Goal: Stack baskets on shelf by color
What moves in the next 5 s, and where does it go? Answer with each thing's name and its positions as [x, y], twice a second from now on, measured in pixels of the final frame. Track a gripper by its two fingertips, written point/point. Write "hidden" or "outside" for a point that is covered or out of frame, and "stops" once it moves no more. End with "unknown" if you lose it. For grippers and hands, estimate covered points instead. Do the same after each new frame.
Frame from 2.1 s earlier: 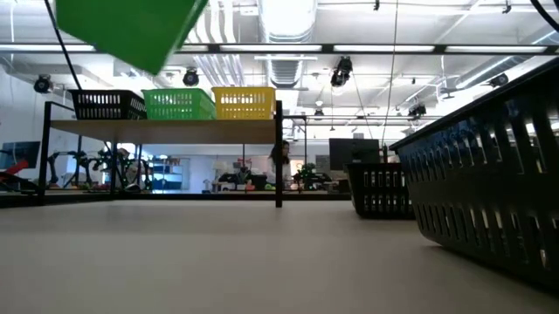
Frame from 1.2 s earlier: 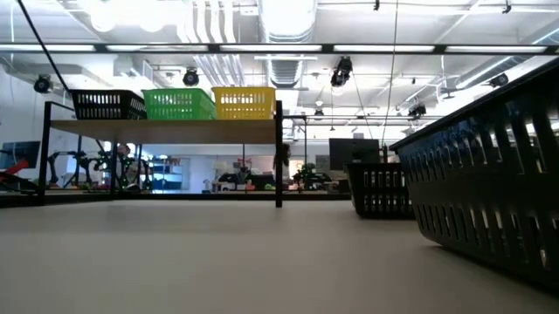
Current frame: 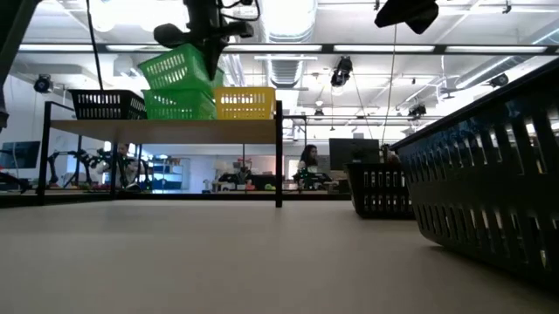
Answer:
green plastic basket: [181, 74] [178, 82] [181, 95] [181, 100] stops
robot's left gripper: [216, 76]/[216, 76] [215, 88]/[215, 88] [217, 96]/[222, 96] [210, 68]/[224, 62] [182, 61]/[176, 52] [191, 88]/[188, 84] [186, 95]/[185, 93] [184, 97]/[184, 97] [186, 90]/[184, 89] [159, 31]/[152, 13] outside
robot's right gripper: [380, 14]/[379, 17] [383, 2]/[381, 5] outside outside outside outside outside outside outside [357, 15]/[359, 17] [307, 52]/[308, 53]

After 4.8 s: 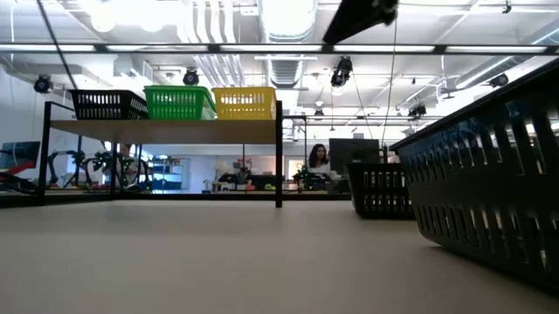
yellow plastic basket: hidden hidden hidden hidden hidden hidden hidden [260, 23] [252, 52] [245, 78] [245, 92]
robot's left gripper: outside outside outside outside outside outside outside outside [256, 63]/[256, 63] [254, 77]/[254, 77] [256, 80]/[254, 78]
robot's right gripper: [329, 39]/[331, 40] [291, 57]/[292, 58] [286, 42]/[287, 43] [289, 34]/[290, 35] [290, 34]/[291, 34] [321, 47]/[321, 48] [344, 49]/[344, 51] outside/[377, 1] outside/[373, 2] stops

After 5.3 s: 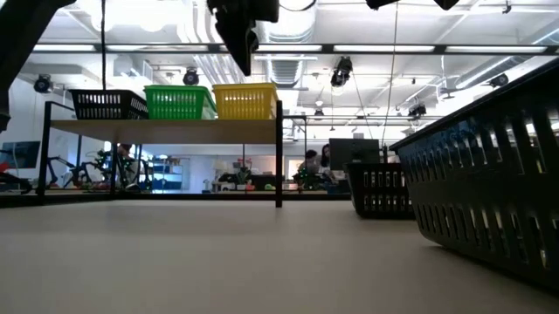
robot's left gripper: [253, 69]/[251, 65] [253, 92]/[252, 89] [251, 93]/[251, 93] [249, 86]/[249, 82] [218, 35]/[217, 24] [196, 81]/[194, 80] [201, 64]/[199, 61] [196, 94]/[193, 89] [200, 60]/[200, 57] [199, 96]/[199, 92] [194, 93]/[194, 92]
robot's right gripper: outside/[371, 2] outside/[371, 2] outside/[371, 2] outside/[371, 2] [422, 17]/[423, 20] outside outside outside outside outside outside

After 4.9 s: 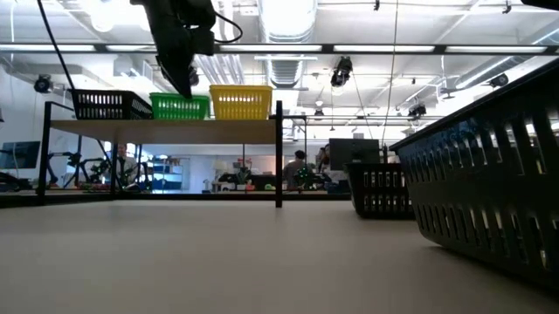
green plastic basket: [180, 105] [173, 95] [174, 101] stops
black plastic basket: [515, 179] [515, 179] [515, 179] [515, 179] [515, 179] [488, 165] [348, 97] [209, 29] [155, 1] stops
robot's left gripper: [198, 95]/[198, 93] [190, 77]/[190, 77] [187, 86]/[186, 86] [196, 56]/[193, 48] [187, 2]/outside outside outside outside outside outside outside

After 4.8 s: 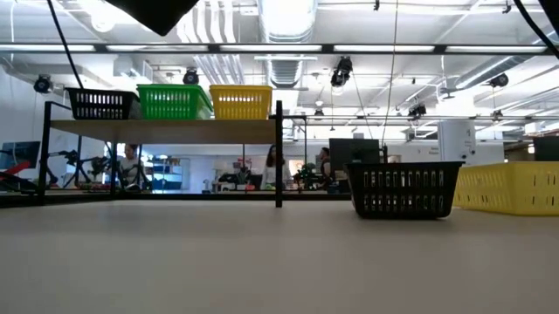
black plastic basket: [155, 0] [160, 1] [164, 2] [143, 32] [120, 70] [108, 79] [101, 88] [101, 101] stops
robot's left gripper: outside outside outside [155, 29]/[155, 29] [157, 72]/[157, 72] [150, 88]/[150, 88] [143, 94]/[144, 94] [144, 82]/[158, 81] [152, 35]/[159, 21] [244, 2]/outside [270, 25]/[274, 2]
robot's right gripper: outside outside outside outside outside outside outside outside outside [423, 63]/[423, 66] outside/[557, 94]

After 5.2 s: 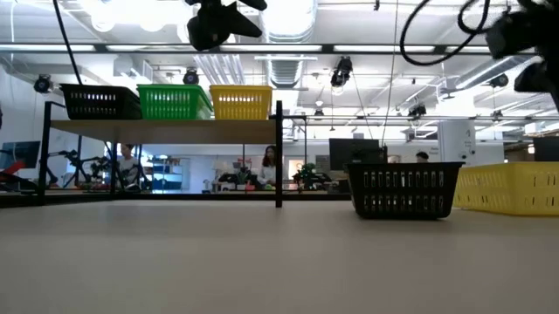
yellow plastic basket: [514, 188] [514, 188] [501, 154] [357, 57] [251, 57] [241, 80] [238, 89] [238, 87] [238, 91] [238, 96] [238, 96]
robot's left gripper: [270, 25]/[274, 2] [270, 19]/outside [235, 8]/outside [194, 23]/[196, 1] [196, 37]/[198, 15] [202, 32]/[204, 9] stops
robot's right gripper: outside outside [543, 125]/[543, 125] [358, 24]/[358, 24] [259, 50]/[260, 50] [251, 79]/[251, 79] [250, 85]/[251, 85] [250, 79]/[252, 78] [245, 64]/[248, 64] [246, 44]/[250, 50] [293, 43]/[296, 50]

